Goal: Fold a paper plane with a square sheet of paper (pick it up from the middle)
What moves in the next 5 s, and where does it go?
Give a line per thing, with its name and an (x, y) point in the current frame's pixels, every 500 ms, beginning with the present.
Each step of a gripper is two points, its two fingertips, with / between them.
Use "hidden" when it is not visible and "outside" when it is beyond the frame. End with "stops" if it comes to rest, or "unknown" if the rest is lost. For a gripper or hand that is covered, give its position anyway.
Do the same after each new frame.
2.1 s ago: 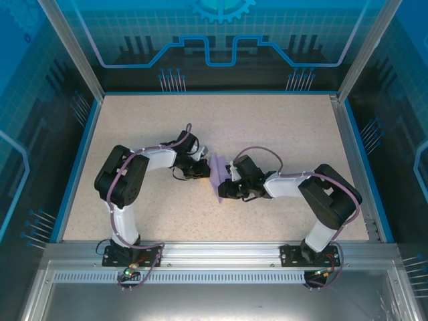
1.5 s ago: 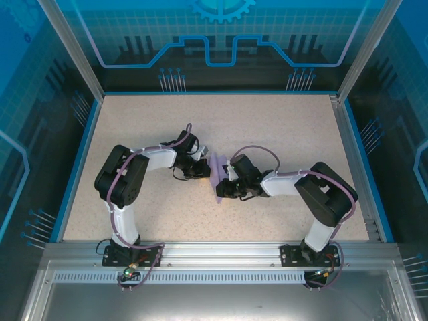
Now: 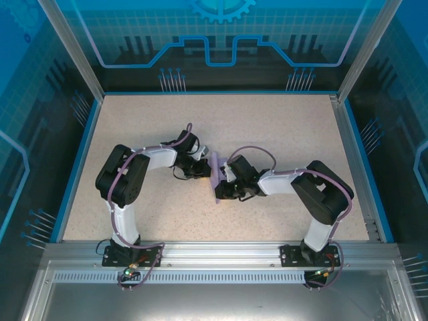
robot's right gripper: (216, 195)/(218, 195) (216, 196)/(217, 196) (216, 196)/(217, 196) (216, 196)/(217, 196) (216, 196)/(217, 196) (216, 196)/(217, 196) (215, 195)/(217, 195) (215, 196)/(216, 196) (216, 198)/(217, 198) (216, 205)/(216, 204) (222, 200)/(223, 199)

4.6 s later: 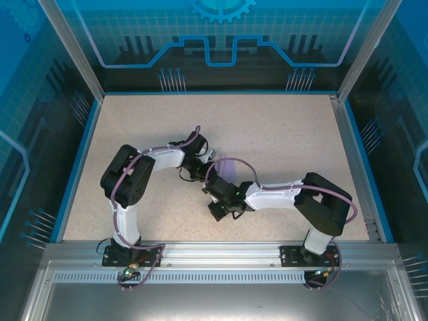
robot's right gripper: (214, 210)/(215, 209) (225, 194)/(227, 193) (224, 173)/(226, 173) (220, 172)/(222, 172) (224, 171)/(225, 170) (218, 177)/(220, 177) (218, 177)/(220, 177) (220, 187)/(222, 187) (218, 184)/(220, 184) (222, 184)/(223, 184) (220, 171)/(222, 171)

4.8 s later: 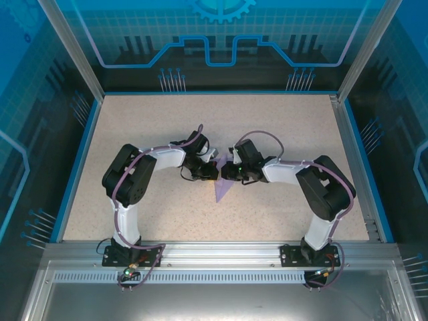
robot's right gripper: (222, 174)/(223, 174) (222, 173)/(223, 173) (222, 173)/(223, 173) (221, 172)/(222, 172) (222, 174)/(223, 175) (221, 173)/(223, 173) (221, 171)/(223, 172) (228, 162)/(230, 162) (235, 157)/(236, 157) (238, 152)/(240, 153) (219, 174)/(221, 175)

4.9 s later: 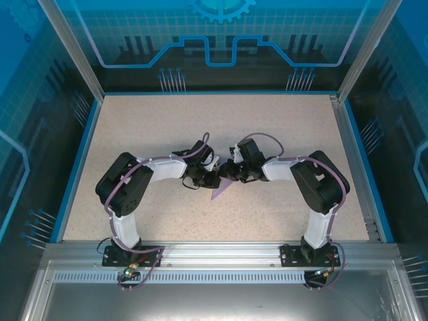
robot's left gripper: (217, 187)/(217, 187) (216, 188)/(217, 188) (215, 193)/(216, 193) (213, 203)/(214, 203) (207, 206)/(210, 207) (212, 189)/(218, 189) (212, 186)/(218, 185) (211, 184)/(216, 184) (210, 184)/(216, 184) (209, 181)/(217, 180) (203, 183)/(213, 181)
robot's right gripper: (219, 174)/(221, 174) (221, 176)/(222, 176) (220, 176)/(222, 176) (220, 176)/(221, 176) (219, 175)/(222, 176) (227, 171)/(233, 172) (224, 174)/(230, 176) (219, 171)/(224, 173) (222, 172)/(229, 175) (218, 171)/(226, 174) (215, 174)/(221, 176)

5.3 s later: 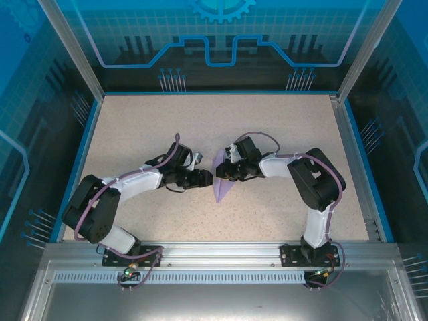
folded purple paper: (224, 174) (220, 161) (216, 149) (214, 145) (215, 145) (215, 145) (209, 140) (208, 139) (224, 158) (233, 168) (233, 170)
robot's left gripper: (201, 184)/(212, 182) (197, 182)/(209, 178) (197, 179)/(208, 168) (206, 173)/(212, 164) (210, 168)/(213, 164) (210, 169)/(211, 168) (206, 166)/(207, 166) (185, 159)/(186, 160) (203, 170)/(204, 171) (214, 182)/(216, 188) (218, 183)/(227, 197)
robot's right gripper: (215, 175)/(218, 176) (215, 163)/(215, 163) (212, 149)/(212, 150) (209, 146)/(210, 146) (210, 146)/(210, 146) (211, 145)/(211, 145) (219, 145)/(226, 150) (239, 146)/(248, 152) (253, 143)/(261, 149) (252, 145)/(259, 151) (243, 153)/(250, 159)

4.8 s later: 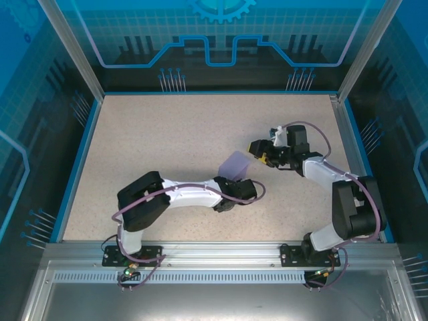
folded purple paper: (234, 168) (231, 173) (229, 176) (229, 177) (231, 179) (231, 178) stops
robot's left gripper: (216, 185)/(221, 199) (207, 176)/(220, 185) (177, 178)/(192, 177) (183, 180)/(198, 178) (193, 185)/(207, 183) (206, 184)/(218, 182) (217, 181)/(222, 180) (220, 181)/(225, 179) (222, 179)/(227, 178) stops
robot's right gripper: (248, 150)/(255, 156) (234, 157)/(241, 161) (214, 171)/(218, 171) (222, 182)/(226, 181) (228, 188)/(230, 187) (230, 187)/(231, 187) (231, 186)/(231, 186) stops

